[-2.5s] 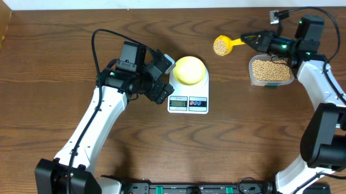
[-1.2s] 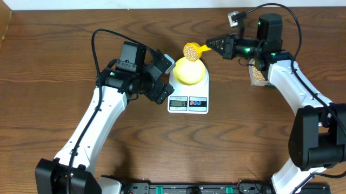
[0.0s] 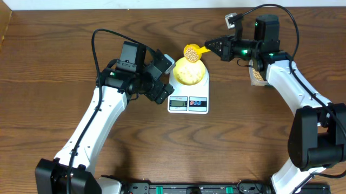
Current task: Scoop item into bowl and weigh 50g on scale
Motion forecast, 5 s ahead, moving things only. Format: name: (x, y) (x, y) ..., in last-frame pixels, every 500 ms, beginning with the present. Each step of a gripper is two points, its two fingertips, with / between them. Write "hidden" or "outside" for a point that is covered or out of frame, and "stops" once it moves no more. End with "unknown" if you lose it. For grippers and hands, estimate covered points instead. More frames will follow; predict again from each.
yellow measuring scoop: (196, 52) (197, 52) (197, 52) (197, 52) (198, 51) (199, 52) (198, 52) (197, 53) (195, 55) (191, 59) (189, 63)
robot's right gripper: (206, 44)/(206, 44) (207, 44)/(207, 44) (207, 44)/(207, 44) (206, 45)/(206, 45) (207, 44)/(207, 44) (207, 44)/(207, 44) (205, 45)/(205, 45) (205, 47)/(205, 47) (205, 48)/(205, 48) (198, 53)/(198, 53) (196, 57)/(196, 57)

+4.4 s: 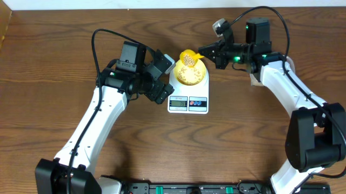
robot's right gripper: (200, 51)/(200, 51) (196, 56)/(196, 56) (196, 58)/(196, 58) (196, 58)/(196, 58) (197, 58)/(197, 58) (197, 58)/(197, 58) (196, 59)/(196, 59) (196, 59)/(196, 59) (196, 58)/(196, 58) (202, 42)/(202, 42) (249, 30)/(249, 30)

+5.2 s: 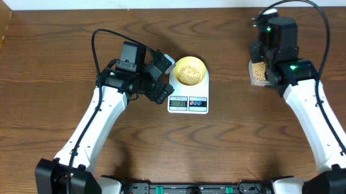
yellow measuring scoop: hidden (278, 69) (275, 72) (270, 72) (266, 71) stops
robot's right gripper: (263, 38)/(263, 38) (278, 52)/(278, 52) (273, 61)/(273, 61) (263, 61)/(263, 61) (264, 61)/(264, 61) (269, 60)/(269, 60) (273, 61)/(273, 61) stops

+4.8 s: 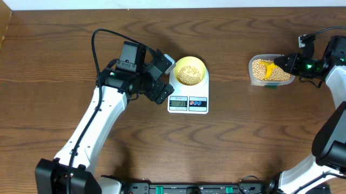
yellow measuring scoop: (267, 68) (267, 68) (269, 69) (272, 68) (275, 66) (274, 64) (273, 61) (272, 58) (266, 54) (253, 49) (236, 48)
robot's right gripper: (275, 61)/(275, 61) (274, 61)/(274, 61) (279, 62)/(279, 62) (286, 61)/(286, 61) (290, 59)/(290, 59) (291, 57)/(291, 57) (290, 55)/(290, 55) (290, 54)/(290, 54) (288, 47)/(288, 47) (269, 41)/(269, 41) (250, 40)/(250, 40)

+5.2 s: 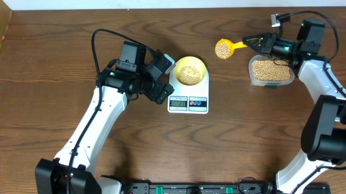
yellow measuring scoop: (229, 48) (212, 51) (204, 53) (196, 56) stops
robot's right gripper: (243, 39)/(243, 39) (226, 41)/(226, 41) (211, 45)/(211, 45) (208, 46)/(208, 46) (206, 47)/(206, 47) (206, 49)/(206, 49) stops

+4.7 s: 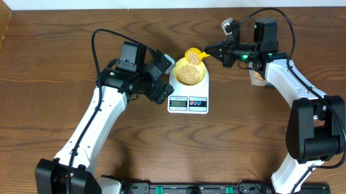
yellow measuring scoop: (196, 56) (195, 56) (195, 57) (195, 57) (194, 59) (191, 62) stops
robot's right gripper: (206, 49)/(206, 49) (204, 50)/(204, 50) (204, 51)/(204, 51) (204, 51)/(204, 51) (204, 53)/(204, 53) (198, 56)/(198, 56) (198, 59)/(198, 59) stops

